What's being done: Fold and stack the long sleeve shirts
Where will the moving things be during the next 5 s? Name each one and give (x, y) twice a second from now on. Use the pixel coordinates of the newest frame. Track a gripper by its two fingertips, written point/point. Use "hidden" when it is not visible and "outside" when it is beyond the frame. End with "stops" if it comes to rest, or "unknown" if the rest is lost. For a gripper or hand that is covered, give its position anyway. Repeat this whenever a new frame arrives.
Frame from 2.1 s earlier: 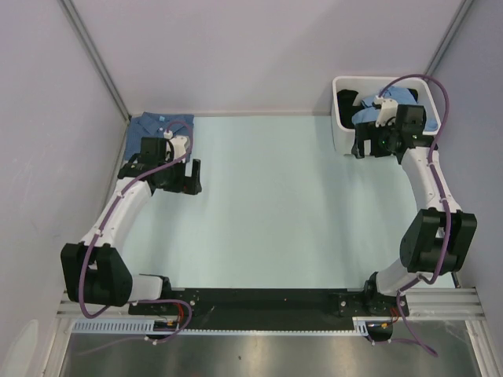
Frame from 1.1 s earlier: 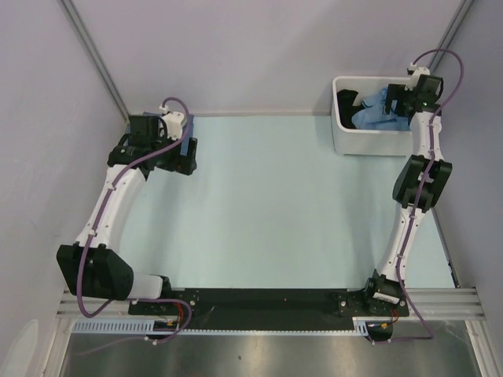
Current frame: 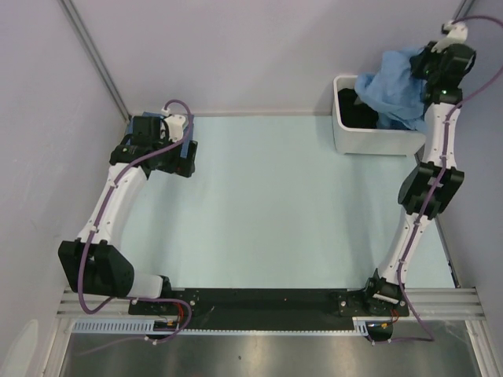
light blue long sleeve shirt: (395, 90) (361, 48) (263, 91) (263, 195) (263, 195) (263, 195) (262, 191) (264, 187) (265, 184) (267, 181) (270, 181)
robot's left gripper: (168, 162)/(194, 169) (163, 161)/(188, 166) (150, 162)/(174, 162) (165, 193)/(184, 205) (173, 224)/(183, 243) (172, 236)/(173, 236) (182, 193)/(182, 193) (189, 184)/(189, 184) (190, 177)/(190, 177) (215, 139)/(215, 139) (226, 140)/(237, 146)
robot's right gripper: (412, 59)/(412, 59) outside (303, 32)/(313, 31) (309, 188)/(326, 175) (287, 228)/(292, 208) (283, 240)/(283, 217) (275, 231)/(276, 206) (259, 239)/(259, 214) (255, 221)/(255, 219) (270, 185)/(270, 185) (314, 159)/(314, 159)

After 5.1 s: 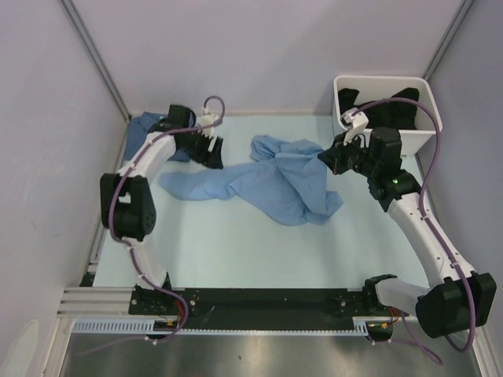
light blue long sleeve shirt: (270, 181) (276, 177) (281, 174) (284, 175) (282, 183) (280, 190) (280, 193) (281, 194) (280, 194) (278, 185) (271, 171)
robot's left gripper: (211, 160)/(224, 167) (207, 198)/(217, 208) (199, 224)/(199, 224) (231, 139)/(244, 154) (258, 129)/(266, 148) (263, 137)/(264, 161) (264, 136)/(263, 157) (268, 131)/(266, 147) (261, 157)/(261, 157) (221, 115)/(221, 115) (191, 146)/(191, 146)
robot's right gripper: (318, 155)/(318, 155) (330, 120)/(330, 120) (338, 96)/(338, 96) (344, 100)/(344, 100) (341, 132)/(341, 132) (339, 185)/(339, 185) (345, 201)/(345, 201) (347, 205)/(347, 205) (349, 205)/(349, 205) (365, 124)/(365, 124) (381, 105)/(381, 105)

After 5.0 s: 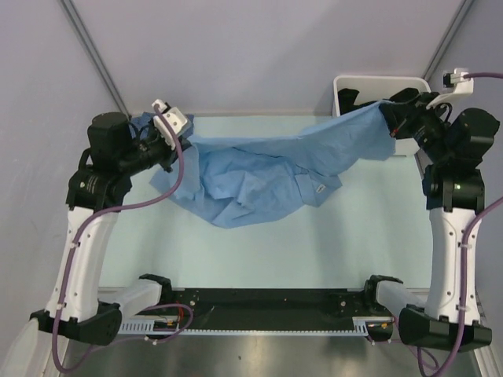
light blue long sleeve shirt: (269, 170) (275, 146) (273, 101) (269, 117) (251, 179) (252, 180) (256, 184) (259, 188) (259, 190) (259, 195) (259, 198)
robot's left gripper: (192, 141)/(192, 141) (205, 116)/(205, 116) outside (201, 188)/(201, 188) (190, 224)/(194, 238) (188, 203)/(197, 218) (181, 196)/(191, 210) (179, 211)/(188, 225) (184, 250)/(185, 257) (173, 256)/(173, 256) (179, 204)/(186, 219)
robot's right gripper: (383, 104)/(383, 104) (358, 67)/(358, 67) outside (348, 159)/(348, 159) (331, 243)/(336, 215) (347, 210)/(360, 193) (384, 243)/(387, 233) (360, 207)/(368, 185) (328, 220)/(333, 209) (329, 259)/(329, 257) (318, 181)/(324, 172)

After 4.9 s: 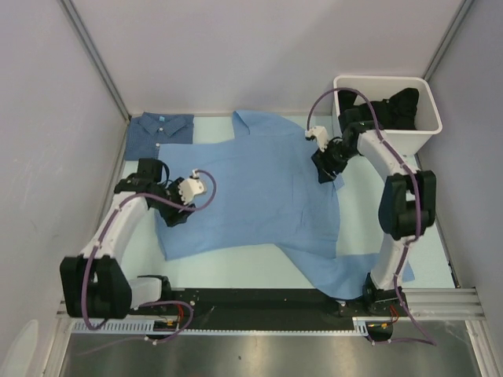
robot's left gripper: (179, 205)/(185, 221) (175, 200)/(186, 210) (172, 204)/(182, 214) (173, 184)/(189, 192) (167, 154)/(183, 162) (169, 132)/(179, 139) (175, 146)/(180, 150) (178, 146)/(179, 146) (171, 139)/(180, 147) (176, 135)/(184, 145) (184, 138)/(188, 147)
robot's right gripper: (319, 183)/(325, 173) (319, 200)/(324, 193) (316, 201)/(322, 193) (292, 126)/(308, 119) (281, 133)/(297, 124) (282, 131)/(297, 122) (284, 129)/(292, 124) (286, 128)/(286, 128) stops

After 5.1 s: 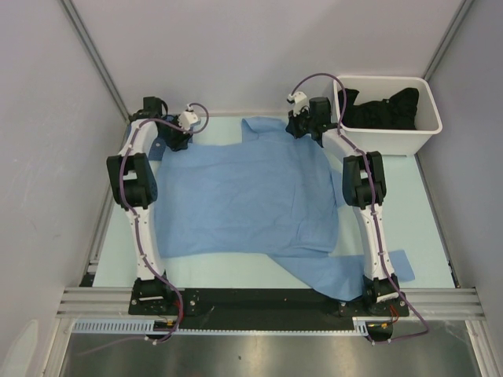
light blue long sleeve shirt: (259, 202) (259, 203) (261, 204) (263, 213) (263, 214) (263, 214) (263, 214) (263, 213) (263, 211) (263, 216) (263, 218)
robot's left gripper: (184, 140)/(188, 148) (186, 145)/(186, 145) (184, 155)/(184, 155) (180, 181)/(180, 186) (177, 170)/(183, 184) (170, 146)/(185, 164) (170, 146)/(185, 164) (170, 147)/(185, 164) (167, 143)/(185, 159) (169, 156)/(186, 172) (171, 160)/(190, 175)
robot's right gripper: (287, 130)/(287, 130) (288, 128)/(288, 128) (293, 128)/(293, 128) (296, 160)/(297, 158) (292, 138)/(306, 126) (287, 139)/(299, 136) (284, 138)/(296, 135) (285, 140)/(285, 140) (281, 116)/(281, 116) (283, 186)/(285, 180) (282, 152)/(294, 143)

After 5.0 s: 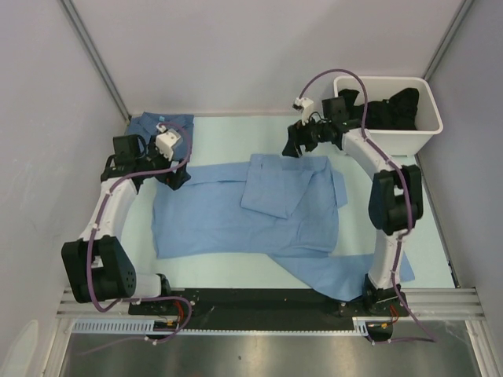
robot's left gripper: (172, 161)/(190, 176) (152, 142)/(176, 152) (140, 134)/(168, 140) (138, 130)/(166, 137) (148, 132)/(174, 141) (189, 149)/(206, 167) (230, 169)/(235, 196) (239, 179)/(241, 207) (245, 202)/(245, 203) (248, 240)/(248, 240) (258, 226)/(258, 226)
robot's right gripper: (282, 155)/(294, 145) (272, 161)/(282, 158) (271, 164)/(280, 163) (273, 162)/(281, 164) (272, 163)/(272, 163) (259, 160)/(259, 160) (256, 191)/(256, 191) (256, 198)/(256, 198) (255, 199)/(255, 199) (282, 173)/(291, 158) (285, 166)/(294, 160)

